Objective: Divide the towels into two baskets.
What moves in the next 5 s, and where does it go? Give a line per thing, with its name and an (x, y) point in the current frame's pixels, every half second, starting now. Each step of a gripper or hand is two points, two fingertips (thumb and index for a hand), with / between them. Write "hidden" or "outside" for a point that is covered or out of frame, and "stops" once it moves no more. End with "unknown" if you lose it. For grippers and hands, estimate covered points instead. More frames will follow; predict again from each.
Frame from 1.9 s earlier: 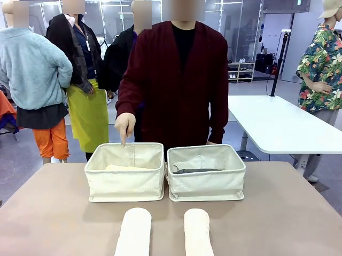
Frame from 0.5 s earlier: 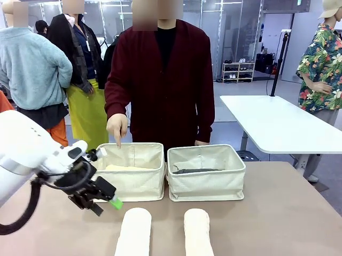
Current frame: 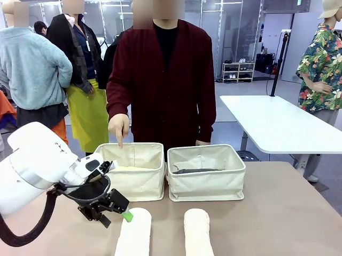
white rolled towel: (134, 238) (134, 238) (134, 238) (134, 238) (134, 239) (136, 239) (136, 239) (129, 232) (113, 209) (106, 172) (110, 159)
robot's left gripper: (132, 220)/(112, 225) (132, 219)/(111, 224) (137, 223)/(114, 233) (145, 228)/(122, 238) (144, 240)/(136, 243) (144, 240)/(140, 241) (146, 237)/(137, 240) (146, 235)/(137, 238) (126, 210)/(117, 206) (118, 179)/(116, 170) (117, 182)/(117, 172)

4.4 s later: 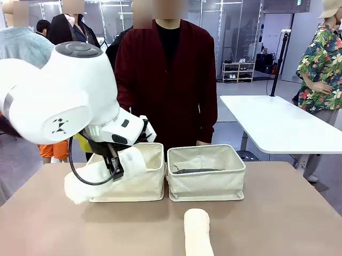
white rolled towel: (105, 174) (109, 161) (114, 149) (118, 139) (122, 145) (126, 160) (129, 172) stops
hand on the left: (127, 138)/(123, 150) (127, 138)/(123, 150) (127, 138)/(123, 150) (127, 138)/(123, 150) (127, 139)/(124, 151) (129, 144)/(125, 153) (137, 146)/(131, 154) stops
robot's left gripper: (117, 180)/(113, 172) (117, 181)/(117, 172) (117, 174)/(118, 165) (124, 146)/(127, 139) (128, 152)/(130, 147) (127, 157)/(131, 144) (130, 156)/(133, 143) (131, 157)/(134, 144) (131, 157)/(134, 144) (105, 151)/(109, 140) (61, 151)/(68, 148)

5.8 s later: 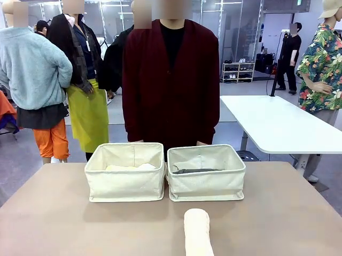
pale pink rolled towel: (198, 239) (198, 239) (198, 239) (198, 239) (198, 239) (198, 239) (198, 239) (194, 241) (190, 244) (190, 242) (198, 233)
hand on the left: (143, 146)/(138, 154) (150, 145)/(145, 153) (147, 143)/(142, 151) (144, 143)/(140, 151) (138, 145)/(134, 153) (131, 146)/(127, 154) (130, 145)/(126, 153) (131, 145)/(127, 153) (134, 146)/(129, 154) stops
hand on the right: (197, 147)/(201, 155) (200, 141)/(206, 143) (206, 133)/(212, 145) (205, 139)/(213, 151) (200, 139)/(209, 151) (198, 137)/(208, 150) (194, 137)/(204, 151) (193, 138)/(203, 151) (195, 138)/(204, 151) (197, 139)/(207, 152) (198, 139)/(208, 153)
robot's right gripper: outside outside outside outside (299, 206)/(295, 193) (249, 213)/(237, 201) (220, 226)/(204, 216) (206, 240)/(187, 231) (189, 244)/(185, 242) (190, 242)/(183, 239) (195, 222)/(187, 221)

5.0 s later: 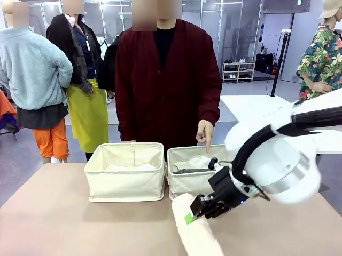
pale pink rolled towel: (198, 233) (224, 234) (251, 234) (249, 213) (239, 186) (219, 154) (210, 152) (206, 155) (203, 161) (198, 166) (198, 166)
hand on the right: (198, 139)/(208, 153) (198, 139)/(208, 153) (198, 139)/(208, 153) (198, 139)/(208, 153) (198, 139)/(208, 153) (198, 139)/(207, 153) (197, 140)/(207, 153) (196, 142)/(204, 153) (194, 144)/(201, 154) (192, 147)/(197, 155) (193, 148)/(198, 155)
robot's right gripper: (195, 222)/(187, 221) (233, 219)/(229, 226) (239, 225)/(238, 234) (244, 217)/(244, 226) (235, 188)/(239, 198) (208, 153)/(211, 161) (198, 146)/(200, 153) (198, 147)/(201, 160) (197, 144)/(200, 160) stops

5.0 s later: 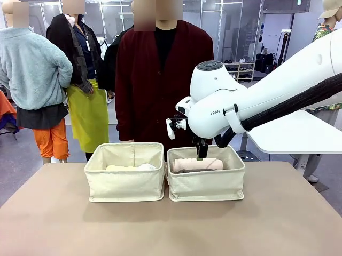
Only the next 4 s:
robot's right gripper: (196, 143)/(199, 159) (197, 143)/(200, 159) (230, 139)/(233, 158) (277, 144)/(278, 158) outside outside outside stops

